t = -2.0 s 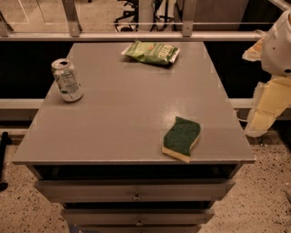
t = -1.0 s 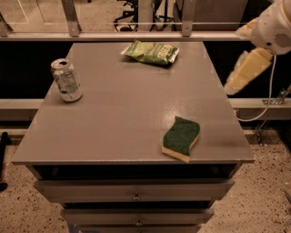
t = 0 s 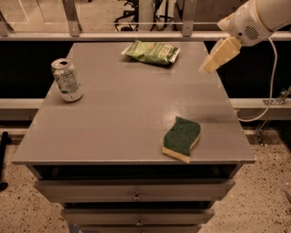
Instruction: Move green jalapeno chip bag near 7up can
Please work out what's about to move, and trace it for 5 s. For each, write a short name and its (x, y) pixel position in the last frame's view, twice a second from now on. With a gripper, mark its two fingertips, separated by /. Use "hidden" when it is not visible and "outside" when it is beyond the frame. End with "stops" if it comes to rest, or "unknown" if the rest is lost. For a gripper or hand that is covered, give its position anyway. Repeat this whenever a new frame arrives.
green jalapeno chip bag: (151, 53) (151, 53) (151, 53) (151, 53) (151, 53) (149, 53) (141, 53) (143, 52) (144, 49) (139, 47) (122, 49)
robot gripper with yellow fingers: (202, 71)/(219, 25) (177, 70)/(201, 32) (156, 67)/(184, 36) (144, 64)/(169, 40) (136, 64)/(159, 43) (135, 63)/(151, 46) (141, 56)/(145, 47) (145, 51)/(146, 46) (145, 45)/(146, 41) (139, 41)/(140, 37) (124, 42)/(125, 38)

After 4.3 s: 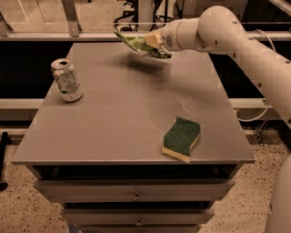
green jalapeno chip bag: (144, 46) (128, 48) (111, 50) (98, 54) (92, 59) (92, 63) (90, 68) (90, 78) (90, 82) stops
7up can: (67, 81) (67, 81) (67, 81) (67, 81) (67, 81) (67, 81) (67, 81) (48, 113) (44, 124) (40, 123) (36, 122)
robot gripper with yellow fingers: (144, 40)/(145, 36) (129, 41)/(131, 38) (114, 43)/(116, 39) (101, 46)/(103, 42) (95, 50)/(97, 46) (95, 54)/(96, 51) (94, 58)/(95, 55) (87, 72)/(109, 48) (88, 78)/(118, 46) (101, 80)/(132, 49) (114, 82)/(145, 52)

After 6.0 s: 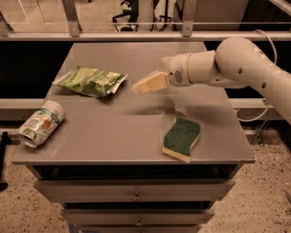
green jalapeno chip bag: (90, 82) (90, 82) (89, 81) (86, 80) (82, 82) (85, 82) stops
robot gripper with yellow fingers: (134, 89)/(162, 61) (119, 95)/(144, 61) (109, 95)/(128, 66) (102, 92)/(113, 73) (100, 87)/(105, 79) (103, 82)/(106, 77) (104, 80)/(106, 76) (104, 79)/(106, 75) (101, 84)/(108, 72) (98, 93)/(111, 69) (95, 102)/(115, 66)

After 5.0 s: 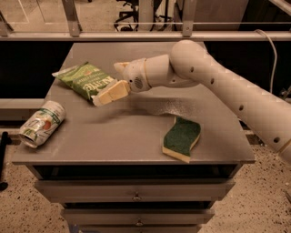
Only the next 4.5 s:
green jalapeno chip bag: (85, 81) (84, 82) (79, 82) (78, 82) (78, 81) (82, 83) (89, 87) (95, 91) (94, 93) (91, 96)
robot gripper with yellow fingers: (95, 102)/(115, 66) (93, 103)/(109, 71) (91, 97)/(101, 79) (93, 92)/(99, 81) (94, 89)/(98, 82) (98, 87)/(100, 81) (103, 88)/(106, 82) (107, 90)/(110, 84) (105, 92)/(108, 86) (104, 107)/(113, 79)

